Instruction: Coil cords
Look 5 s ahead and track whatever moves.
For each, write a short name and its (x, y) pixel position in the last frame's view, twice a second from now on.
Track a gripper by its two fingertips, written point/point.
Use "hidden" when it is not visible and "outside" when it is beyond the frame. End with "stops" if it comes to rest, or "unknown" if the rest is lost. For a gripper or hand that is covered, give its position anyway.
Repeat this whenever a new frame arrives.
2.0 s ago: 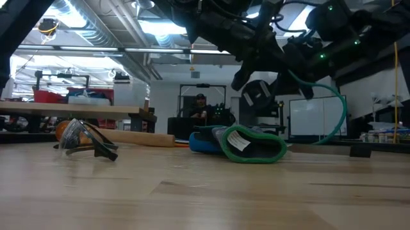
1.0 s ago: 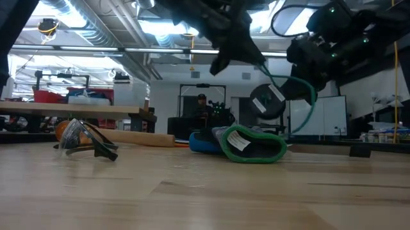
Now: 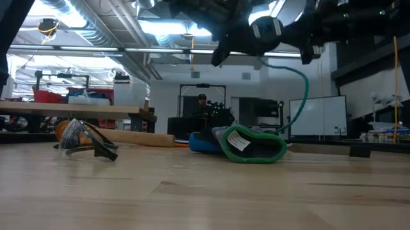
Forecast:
black round spool with white labels: (265, 34) (271, 23) (277, 12) (282, 3) (282, 3) (282, 2) (281, 6) (277, 16) (273, 27) (264, 39) (256, 52)
green cord: (304, 83) (292, 83) (279, 82) (269, 82) (268, 83) (268, 85) (270, 87) (278, 91) (284, 93) stops
robot's left gripper: (264, 54)/(264, 54) (271, 48)/(273, 44) (271, 48)/(274, 44) (267, 51)/(270, 49) (272, 59)/(277, 59) (272, 57)/(277, 56) (277, 67)/(279, 66) (289, 60)/(289, 60) (296, 58)/(296, 58) (295, 60)/(295, 60) (298, 56)/(298, 56)
robot's right gripper: (273, 36)/(273, 36) (276, 19)/(276, 19) (289, 6)/(289, 6) (293, 4)/(293, 4) (294, 3)/(294, 3) (294, 2)/(294, 2) (294, 0)/(294, 0) (286, 6)/(286, 6) (268, 30)/(268, 30) (262, 33)/(262, 33) (261, 51)/(261, 51)

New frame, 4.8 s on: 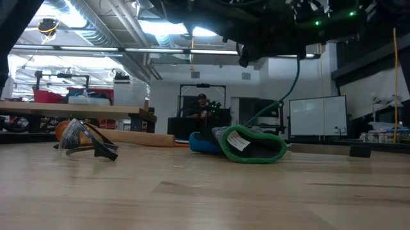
black round spool with white labels: (258, 45) (254, 63) (260, 80) (266, 88) (270, 61) (274, 35) (275, 8) (276, 1) (283, 4) (288, 1) (291, 0)
green cord: (286, 94) (284, 97) (280, 101) (258, 102) (252, 92) (247, 82) (254, 73) (266, 67) (272, 68) (276, 65) (276, 64)
robot's left gripper: (301, 51)/(301, 51) (291, 69)/(291, 69) (287, 73)/(287, 73) (262, 77)/(262, 77) (246, 74)/(246, 74) (240, 76)/(240, 76) (257, 58)/(258, 57) (257, 58)/(261, 56) (254, 61)/(257, 59) (266, 49)/(270, 48) (276, 60)/(278, 60)
robot's right gripper: (261, 46)/(261, 46) (262, 60)/(262, 60) (268, 78)/(268, 78) (275, 84)/(275, 84) (281, 71)/(281, 71) (287, 41)/(287, 41) (285, 10)/(285, 10) outside (294, 3)/(294, 3) outside outside

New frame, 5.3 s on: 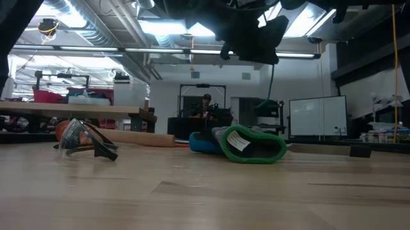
black round spool with white labels: (291, 0) (292, 0) (292, 0) (292, 0) (291, 0) (291, 0) (291, 0) (291, 0) (287, 0) (278, 1) (269, 17)
green cord: (274, 64) (274, 63) (274, 61) (273, 60) (273, 59) (273, 59) (274, 59) (272, 59) (271, 59) (277, 63) (290, 71)
robot's left gripper: (275, 63)/(277, 62) (269, 72)/(278, 71) (268, 66)/(278, 64) (273, 63)/(277, 62) (275, 68)/(278, 67) (271, 73)/(279, 71) (268, 80)/(275, 78) (270, 70)/(277, 68) (273, 70)/(274, 70) (281, 89)/(281, 89) (301, 84)/(301, 84)
robot's right gripper: outside outside outside outside outside outside outside outside outside outside (276, 17)/(276, 17)

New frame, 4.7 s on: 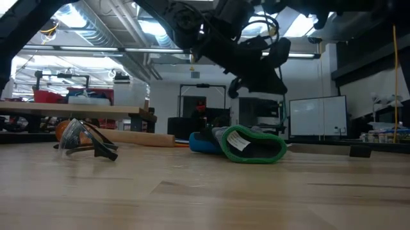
black round spool with white labels: (274, 1) (266, 28) (265, 43) (266, 57) (267, 72) (262, 64) (278, 39) (284, 20) (281, 10) (274, 24) (269, 32)
green cord: (280, 66) (297, 74) (305, 75) (305, 72) (301, 73) (306, 65) (299, 68) (294, 68) (295, 66) (302, 64) (301, 57)
robot's left gripper: (286, 93)/(286, 93) (307, 80)/(307, 80) (310, 73)/(310, 73) (310, 62)/(310, 62) (307, 60)/(307, 60) (310, 51)/(310, 51) (306, 64)/(306, 64) (294, 76)/(294, 76) (301, 72)/(301, 72) (307, 65)/(307, 65) (297, 54)/(297, 54)
robot's right gripper: outside (270, 30)/(270, 30) (277, 42)/(277, 42) (275, 56)/(275, 56) (279, 74)/(279, 74) (272, 66)/(272, 66) (290, 43)/(290, 43) (302, 15)/(302, 15) (297, 11)/(297, 11) (290, 27)/(290, 27) (286, 47)/(286, 47)

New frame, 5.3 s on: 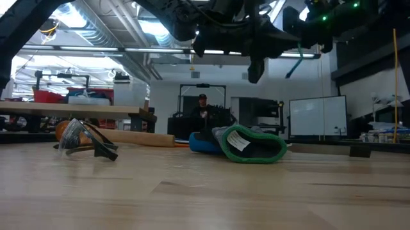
black round spool with white labels: (267, 36) (283, 31) (297, 30) (297, 29) (294, 16) (293, 12) (293, 8) (289, 6) (274, 17) (264, 35) (266, 54)
green cord: (299, 51) (291, 58) (291, 68) (284, 74) (276, 72) (278, 72) (279, 71) (281, 71) (291, 72) (301, 74) (297, 84)
robot's left gripper: (301, 41)/(301, 41) (293, 66)/(294, 62) (294, 69)/(299, 61) (286, 61)/(293, 55) (277, 64)/(285, 59) (278, 67)/(284, 63) (280, 65)/(282, 65) (281, 65)/(281, 65) (292, 61)/(292, 61) (301, 52)/(301, 52) (293, 63)/(293, 63)
robot's right gripper: (284, 45)/(284, 45) (294, 35)/(294, 35) (310, 30)/(310, 30) (310, 29)/(310, 29) (306, 17)/(306, 17) (306, 12)/(306, 12) (306, 11)/(306, 11) (305, 3)/(305, 3) (286, 23)/(286, 23) (283, 44)/(283, 44) (280, 59)/(280, 59)

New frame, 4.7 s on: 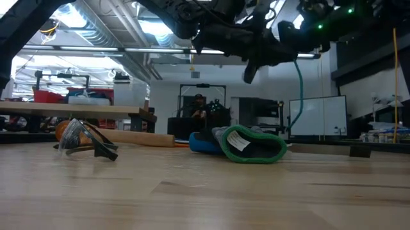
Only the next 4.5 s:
black round spool with white labels: (264, 42) (268, 66) (272, 86) (279, 79) (295, 77) (298, 58) (296, 32) (292, 13) (302, 15) (311, 27)
green cord: (300, 77) (294, 90) (293, 94) (286, 95) (284, 94) (286, 89) (295, 71) (271, 31) (270, 29) (274, 33)
robot's left gripper: (300, 54)/(300, 54) (293, 62)/(293, 62) (292, 63)/(292, 63) (284, 69)/(284, 69) (282, 70)/(282, 70) (283, 69)/(283, 69) (293, 48)/(294, 47) (296, 49)/(297, 44) (293, 52)/(294, 47) (293, 51)/(294, 46)
robot's right gripper: (282, 51)/(282, 51) (280, 66)/(280, 66) (279, 81)/(279, 81) (287, 77)/(287, 77) (303, 74)/(303, 74) (308, 55)/(308, 55) (305, 32)/(305, 32) (303, 13)/(303, 13) (314, 14)/(314, 14) (322, 29)/(322, 29)

